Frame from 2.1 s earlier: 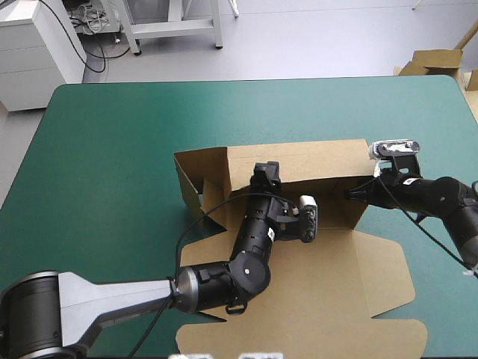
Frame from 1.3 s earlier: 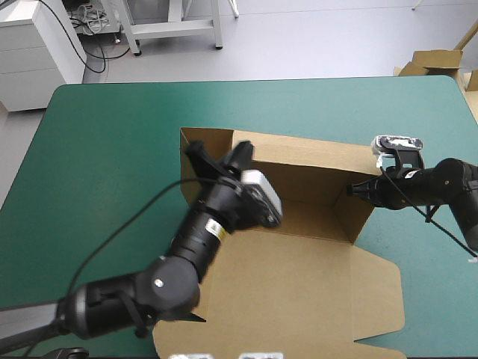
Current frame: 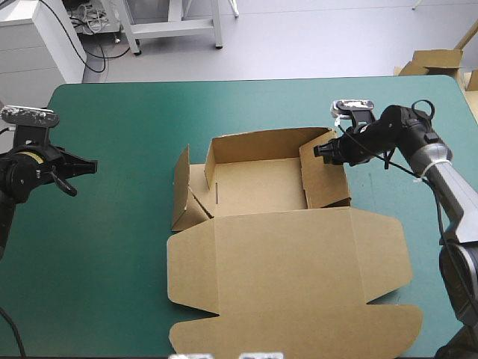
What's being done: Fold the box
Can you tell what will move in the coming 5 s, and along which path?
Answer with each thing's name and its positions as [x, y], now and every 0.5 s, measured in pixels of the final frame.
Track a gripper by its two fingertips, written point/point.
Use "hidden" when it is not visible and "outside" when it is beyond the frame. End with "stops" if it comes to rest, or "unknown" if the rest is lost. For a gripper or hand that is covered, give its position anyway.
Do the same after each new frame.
brown cardboard box: [288, 250] [288, 250] [288, 250] [289, 251] [291, 254] [288, 237] [269, 218] [254, 205] [253, 225] [237, 234] [219, 243]
left gripper: [95, 163]/[96, 170] [87, 163]/[87, 169] [78, 163]/[79, 169] [79, 167]/[80, 173] [88, 178]/[89, 184] [102, 174]/[103, 180] [130, 172]/[130, 178] [139, 168]/[139, 174] [147, 164]/[147, 170] [153, 169]/[153, 175] [159, 175]/[159, 181]
right gripper: [324, 161]/[332, 161] [326, 165]/[335, 164] [329, 169]/[338, 168] [327, 176]/[337, 174] [329, 182]/[337, 180] [335, 166]/[343, 164] [325, 154]/[334, 152] [316, 134]/[324, 133] [296, 147]/[304, 146] [276, 156]/[284, 155] [255, 165]/[264, 164]

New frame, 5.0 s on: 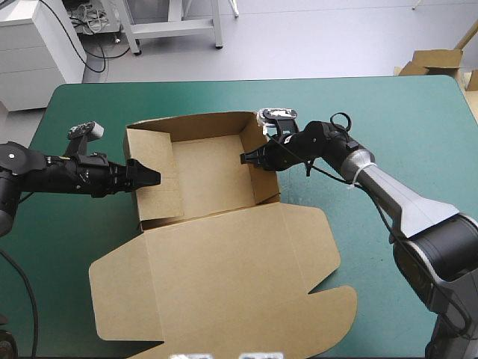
brown cardboard box: [218, 244] [221, 249] [227, 252] [246, 249] [266, 251] [260, 254] stops
left gripper: [159, 175]/[159, 181] [141, 198]/[147, 199] [138, 208]/[146, 207] [174, 180]/[182, 181] [197, 182]/[208, 183] [193, 181]/[219, 181] [197, 148]/[223, 147] [197, 119]/[214, 118] [175, 142]/[188, 151] [143, 216]/[154, 240] [131, 266]/[138, 303]
right gripper: [255, 165]/[263, 165] [253, 171]/[261, 170] [260, 176]/[269, 174] [303, 178]/[311, 177] [323, 180]/[333, 178] [313, 184]/[335, 181] [316, 168]/[339, 164] [319, 162]/[343, 158] [319, 166]/[343, 163] [316, 181]/[340, 179] [314, 190]/[336, 188]

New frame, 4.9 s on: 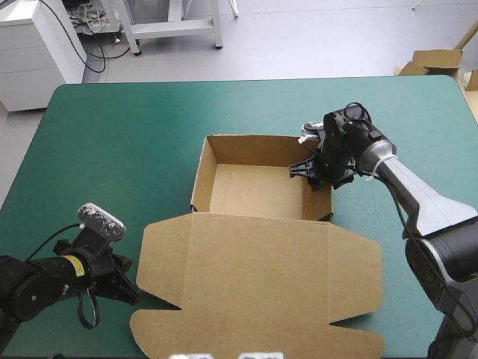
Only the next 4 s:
brown cardboard box: [259, 254] [266, 258] [291, 252] [397, 227] [409, 225] [414, 226] stops
left gripper: [131, 263]/[138, 300] [126, 291]/[134, 331] stops
right gripper: [314, 190]/[337, 188] [317, 190]/[327, 188] [344, 185]/[353, 183] [477, 181]/[477, 183] [477, 186]/[477, 188] [477, 187]/[477, 194] [477, 173]/[477, 180] [464, 195]/[476, 201] [410, 257]/[432, 245]

